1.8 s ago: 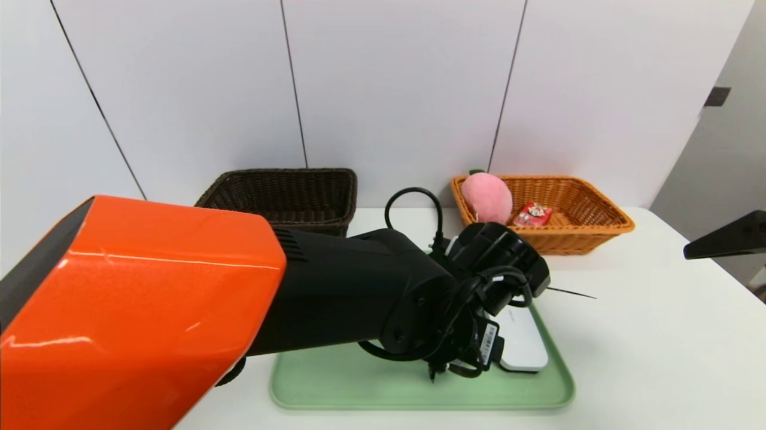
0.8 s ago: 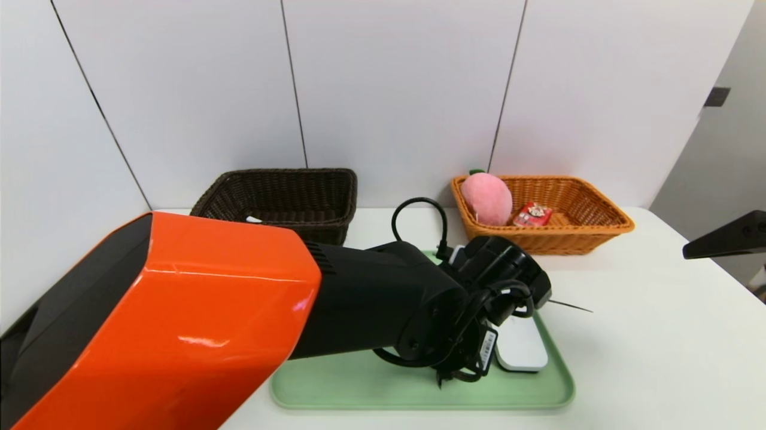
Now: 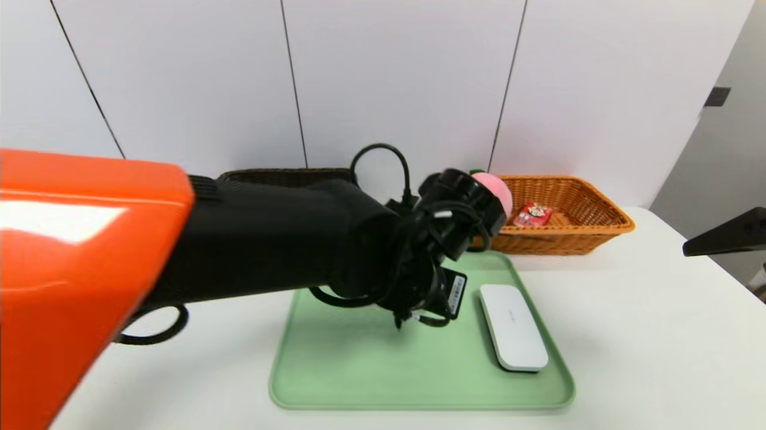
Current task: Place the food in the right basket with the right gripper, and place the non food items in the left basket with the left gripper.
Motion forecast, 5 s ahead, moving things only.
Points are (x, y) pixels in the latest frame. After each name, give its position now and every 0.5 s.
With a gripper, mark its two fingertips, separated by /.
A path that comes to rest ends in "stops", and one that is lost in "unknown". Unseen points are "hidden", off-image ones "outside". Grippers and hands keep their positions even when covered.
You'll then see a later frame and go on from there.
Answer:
clear plastic case: hidden hidden (293, 155) (288, 165) (287, 192) (288, 211) (286, 216) stops
robot's left gripper: (412, 279)/(431, 286) (328, 189)/(346, 195) (278, 160)/(288, 172) (274, 157)/(278, 173) (273, 179)/(277, 194) (269, 176)/(277, 206) (284, 145)/(309, 182) (370, 177)/(389, 232) (437, 217)/(446, 284) (455, 258)/(496, 314) (455, 266)/(514, 310)
robot's right gripper: (689, 241)/(765, 256) (687, 240)/(761, 256) (683, 234)/(757, 249) (685, 238)/(759, 254) (689, 244)/(764, 259) (692, 246)/outside (697, 247)/outside (703, 245)/outside (705, 257)/outside (705, 271)/outside (698, 269)/outside

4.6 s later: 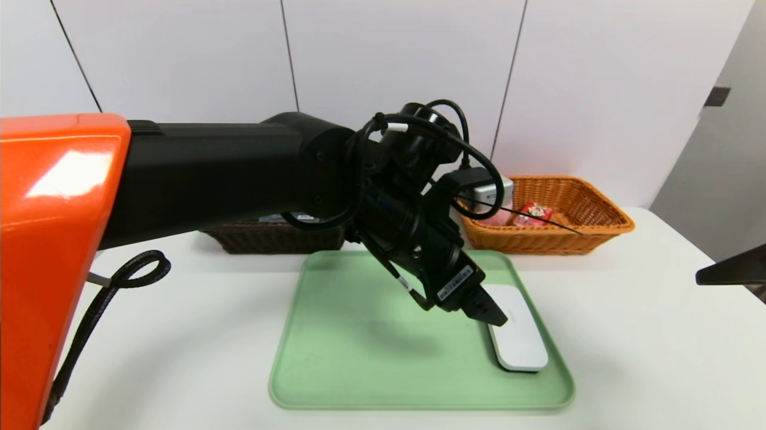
white pencil case: (512, 327) (512, 327) (512, 327) (512, 327) hidden hidden hidden hidden hidden (388, 216) (301, 169)
robot's left gripper: (456, 262)/(501, 315) (457, 266)/(520, 306) (479, 276)/(551, 309) (480, 282)/(548, 313) (480, 289)/(546, 319) (476, 295)/(538, 325) (477, 301)/(529, 327) (484, 305)/(521, 323) (460, 268)/(496, 285) (383, 199)/(415, 218) (296, 157)/(312, 182)

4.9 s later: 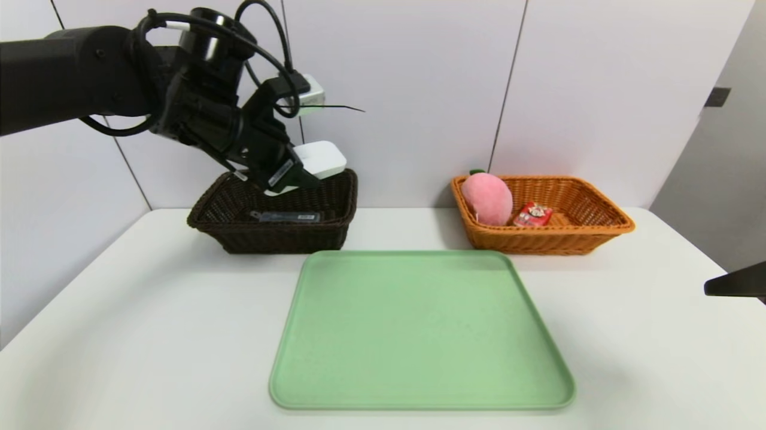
white pencil case: (303, 167) (286, 180) (291, 187) (291, 198) (288, 210) stops
robot's left gripper: (302, 157)/(320, 181) (287, 170)/(293, 198) (295, 178)/(301, 203) (294, 182)/(303, 209) (284, 167)/(302, 199) (248, 146)/(287, 167) (176, 172)/(237, 176) (19, 238)/(121, 234) outside outside outside
robot's right gripper: (710, 279)/outside (711, 279)/outside (706, 283)/outside (698, 277)/outside (697, 275)/outside (700, 262)/outside (725, 252)/outside outside outside outside outside

